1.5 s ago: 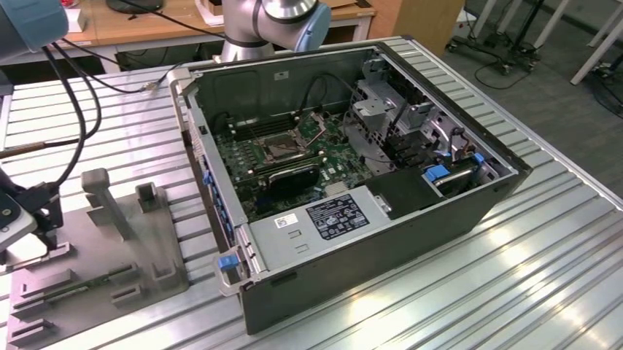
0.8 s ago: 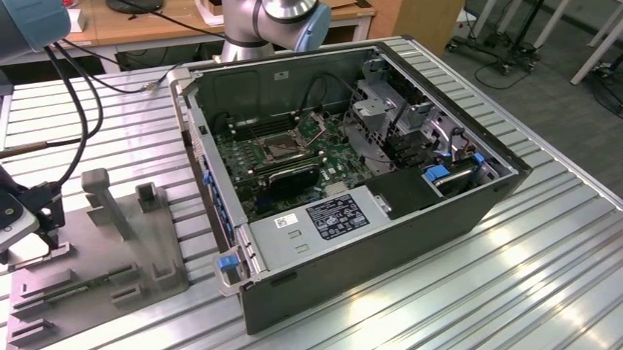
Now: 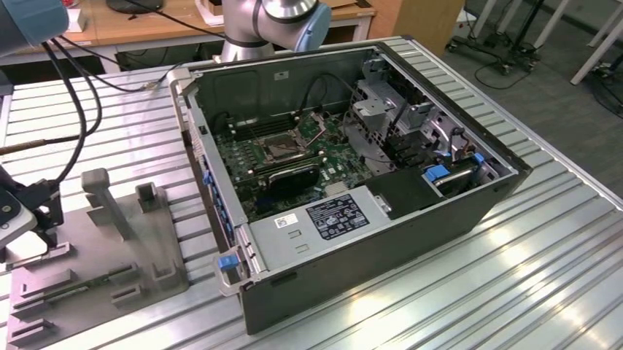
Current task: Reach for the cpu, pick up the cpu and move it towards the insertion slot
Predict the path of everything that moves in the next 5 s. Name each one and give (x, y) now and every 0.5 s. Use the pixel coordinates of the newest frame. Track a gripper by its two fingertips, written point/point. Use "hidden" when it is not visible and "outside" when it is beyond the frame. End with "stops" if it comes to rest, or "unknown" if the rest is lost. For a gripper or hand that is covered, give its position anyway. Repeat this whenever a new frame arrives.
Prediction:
square silver CPU chip: (25, 248) (23, 246) (20, 244) (18, 242) (17, 240) (14, 237) (12, 234) (12, 234) (13, 234) (17, 234) (21, 232)
gripper: (53, 241)/(12, 254) (51, 239)/(9, 252) (49, 238)/(7, 251) (47, 237)/(5, 250) (46, 235)/(3, 248) (43, 233)/(0, 246) (41, 231)/outside (41, 231)/outside (42, 231)/outside (47, 229)/(4, 242) (50, 228)/(7, 241)

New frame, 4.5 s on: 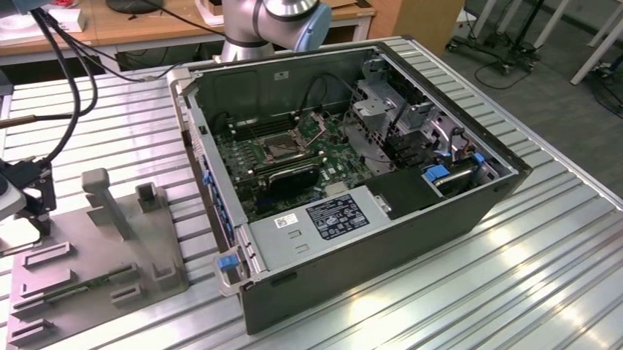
square silver CPU chip: (17, 234) (21, 232) (21, 232) (19, 230) (17, 228) (18, 227) (25, 226) (25, 224) (24, 221) stops
gripper: (47, 229)/(4, 242) (50, 228)/(7, 241) (50, 227)/(7, 240) (48, 225)/(4, 238) (46, 223)/(1, 236) (49, 222)/(6, 234) (55, 220)/(12, 233) (55, 219)/(11, 231) (53, 217)/(9, 229) stops

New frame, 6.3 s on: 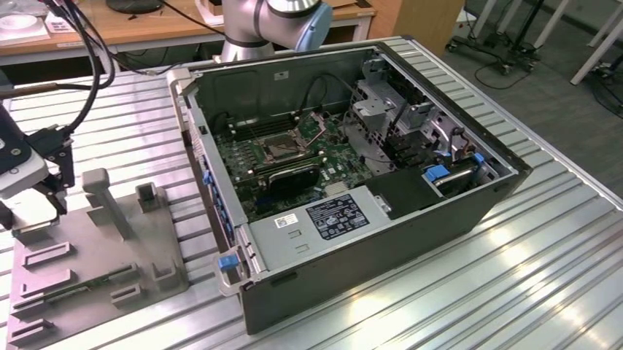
square silver CPU chip: (33, 214) (30, 211) (27, 207) (30, 204) (37, 201) (39, 200) (41, 198) (43, 196) (43, 193) (48, 191) (52, 189)
gripper: (63, 209)/(19, 221) (59, 204)/(15, 217) (56, 200)/(10, 212) (58, 198)/(13, 211) (67, 196)/(22, 208) (74, 194)/(30, 206) (74, 193)/(30, 205) (72, 190)/(28, 202) (73, 188)/(28, 200) (80, 186)/(36, 198) (81, 185)/(37, 197)

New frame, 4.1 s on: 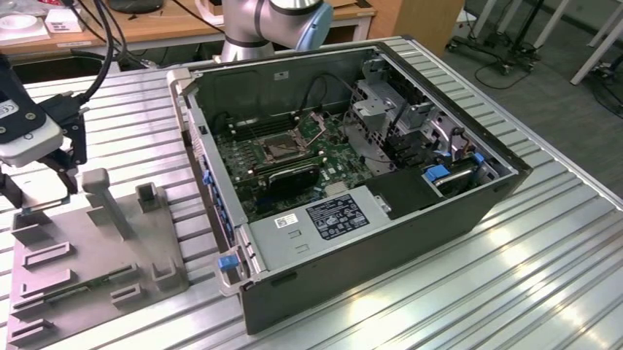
square silver CPU chip: (43, 192) (50, 191) (51, 189) (49, 186) (44, 179) (41, 174) (38, 169) (36, 165) (39, 163) (50, 161) (59, 159)
gripper: (75, 188)/(30, 200) (81, 186)/(37, 198) (81, 185)/(37, 196) (78, 180)/(33, 192) (75, 175)/(28, 186) (71, 169)/(24, 181) (69, 165)/(21, 177) (66, 161)/(18, 173) (72, 160)/(24, 171) (82, 158)/(34, 169) (92, 156)/(46, 166)

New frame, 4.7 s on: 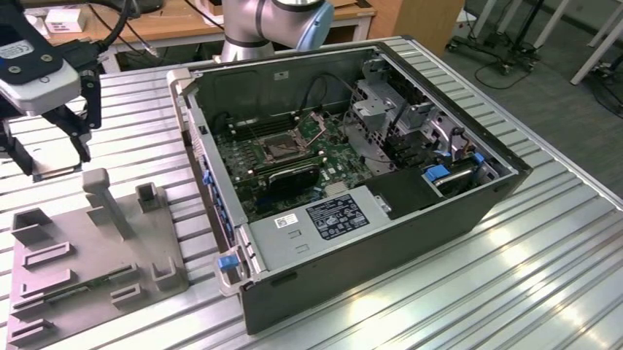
square silver CPU chip: (55, 159) (62, 158) (67, 157) (69, 154) (71, 152) (79, 149) (89, 147) (99, 146) (106, 144) (117, 142) (124, 140)
gripper: (85, 157)/(39, 168) (95, 155)/(49, 166) (95, 154)/(50, 164) (95, 150)/(48, 161) (100, 149)/(54, 160) (109, 147)/(64, 158) (117, 146)/(73, 156) (126, 144)/(82, 154) (134, 142)/(92, 152) (142, 140)/(100, 150) (149, 139)/(108, 148)

